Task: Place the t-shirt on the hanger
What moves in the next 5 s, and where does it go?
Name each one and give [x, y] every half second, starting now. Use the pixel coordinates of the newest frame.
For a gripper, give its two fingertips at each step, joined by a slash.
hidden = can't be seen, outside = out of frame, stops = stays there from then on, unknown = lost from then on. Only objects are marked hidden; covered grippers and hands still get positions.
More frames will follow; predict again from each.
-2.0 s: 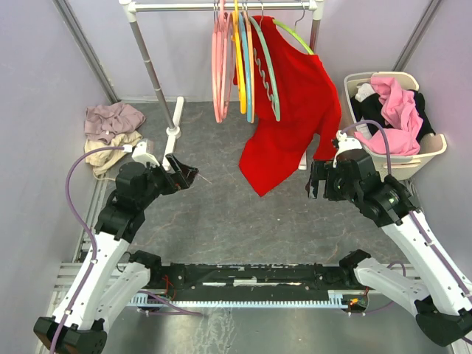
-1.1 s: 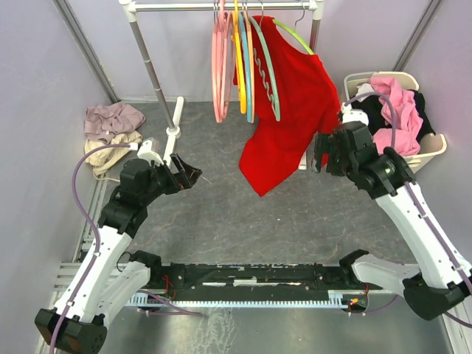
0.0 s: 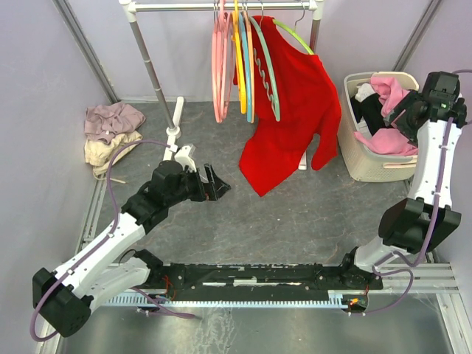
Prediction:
pink t-shirt: [394, 119] [393, 119] [393, 119] [389, 114] [362, 128] [330, 163] [298, 199] [260, 217] [246, 207] [240, 202] [240, 202]
robot's left gripper: [209, 186]/[228, 187] [209, 186]/[228, 187] [208, 186]/[227, 186] [204, 185]/[224, 185] [200, 186]/[220, 186] [195, 186]/[215, 186] [190, 191]/[210, 191] [179, 188]/[201, 187] [173, 190]/[195, 188] [178, 194]/[200, 192] [178, 194]/[200, 192]
robot's right gripper: [392, 126]/[411, 141] [394, 131]/[406, 141] [392, 133]/[392, 133] [414, 94]/[414, 94] [407, 65]/[407, 65] [343, 130]/[343, 130] [292, 180]/[292, 180] [242, 201]/[242, 201] [218, 186]/[233, 182] [253, 223]/[262, 219] [238, 228]/[251, 222]

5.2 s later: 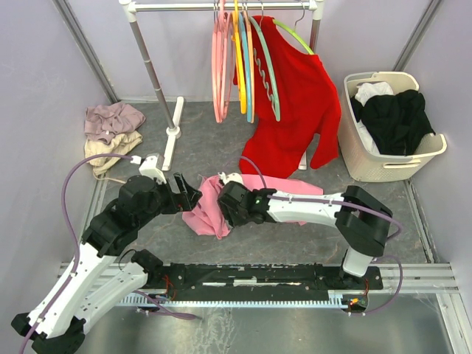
pink t-shirt: [240, 202] [240, 202] [247, 222] [247, 232] [237, 225] [236, 223] [239, 221] [240, 221] [241, 221] [242, 219] [246, 192]
robot's left gripper: [178, 195]/[200, 193] [178, 195]/[200, 193] [177, 192]/[200, 190] [177, 191]/[200, 189] [175, 195]/[197, 192] [185, 208]/[208, 208] [204, 237]/[227, 242] [206, 241]/[229, 246] [217, 238]/[217, 238] [220, 227]/[220, 227] [214, 190]/[214, 190]
robot's right gripper: [230, 221]/[243, 215] [235, 216]/[235, 216] [247, 209]/[247, 209] [230, 203]/[230, 203] [215, 202]/[228, 194] [257, 231]/[267, 226] [251, 236]/[263, 232] [251, 237]/[261, 234] [250, 237]/[252, 236] [258, 227]/[258, 227] [274, 188]/[274, 188]

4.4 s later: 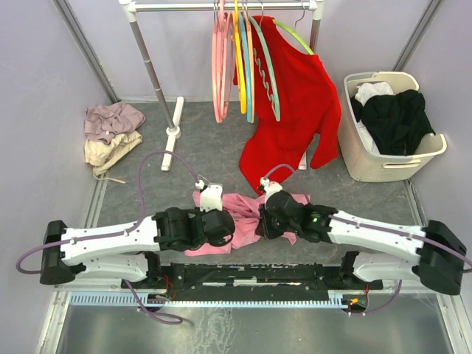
pink t-shirt: [242, 222] [246, 195] [248, 175] [243, 187] [251, 207] [260, 227] [262, 232] [262, 232] [263, 231] [264, 231] [251, 210]
robot's left gripper: [220, 229]/[220, 229] [215, 197]/[215, 197] [207, 136]/[207, 136] [202, 149]/[202, 149] [225, 213]/[225, 213] [222, 221]/[232, 224] [211, 220]/[229, 223] [205, 221]/[223, 223] [202, 217]/[221, 220] [208, 219]/[218, 221] [215, 200]/[215, 200]
robot's right gripper: [257, 231]/[257, 231] [273, 194]/[273, 194] [276, 144]/[276, 144] [286, 144]/[286, 144] [296, 196]/[296, 196] [276, 219]/[276, 219] [273, 221]/[273, 221] [277, 220]/[277, 220] [282, 216]/[282, 216] [283, 215]/[283, 215] [281, 204]/[281, 204]

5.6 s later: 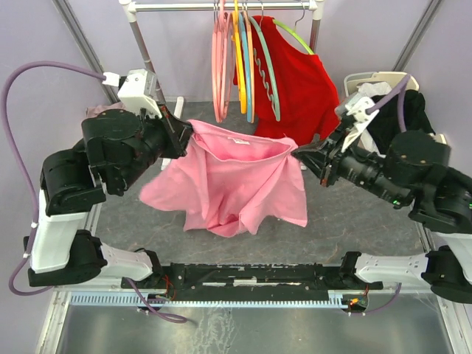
pink t-shirt: [231, 179] [242, 208] [246, 224] [252, 227] stops
robot's left gripper: [194, 126]/[194, 126] [201, 170]/[201, 170] [216, 227]/[216, 227] [227, 220]/[227, 220] [232, 225]/[232, 225] [230, 222]/[230, 222] [229, 222]/[229, 222] [228, 220]/[228, 220] stops
robot's right gripper: [293, 148]/[293, 148] [277, 176]/[277, 176] [276, 226]/[276, 226] [270, 182]/[282, 175] [277, 115]/[294, 109] [271, 99]/[288, 94] [272, 98]/[274, 97] [278, 92]/[280, 91] [287, 90]/[289, 89] [286, 82]/[288, 82] [284, 84]/[286, 83]

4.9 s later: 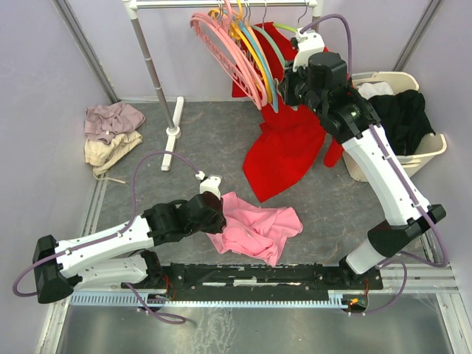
mint green hanger: [272, 60] [277, 58] [280, 57] [277, 57] [273, 55] [277, 55] [284, 56] [290, 58] [292, 64] [299, 66] [299, 73]
robot's right gripper: [283, 84]/[285, 84] [290, 82]/[291, 81] [294, 81]/[295, 81] [289, 81]/[291, 81] [282, 77]/[283, 77] [289, 75]/[290, 75] [298, 75]/[300, 74] [305, 83]/[307, 82] [307, 91]/[309, 90] [318, 95]/[320, 95] [320, 105]/[321, 104]

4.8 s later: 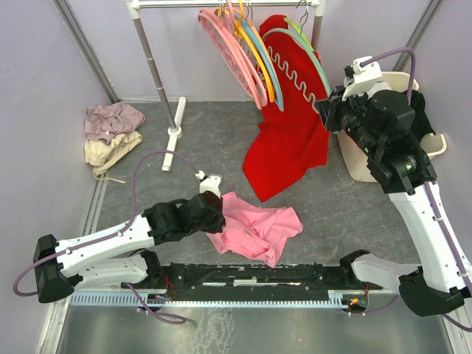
mint green hanger: [299, 69] [305, 97] [311, 135] [299, 184] [287, 229] [285, 228] [285, 225] [286, 224] [287, 215] stops
robot's left gripper: [224, 220]/[224, 220] [224, 220]/[224, 220] [223, 221]/[223, 221] [217, 221]/[217, 221] [214, 220]/[214, 220] [216, 216]/[216, 216] [220, 210]/[220, 210] [220, 202]/[220, 202] [224, 191]/[224, 191] [226, 189]/[226, 189] [227, 185]/[227, 185]
robot's right gripper: [320, 100]/[322, 100] [325, 128]/[327, 127] [336, 169]/[338, 168] [337, 226]/[338, 225] [334, 255]/[334, 254] [321, 247]/[321, 247] [317, 244]/[318, 243] [320, 251]/[321, 251] [314, 237]/[314, 236] [325, 230]/[326, 230] [320, 241]/[320, 240]

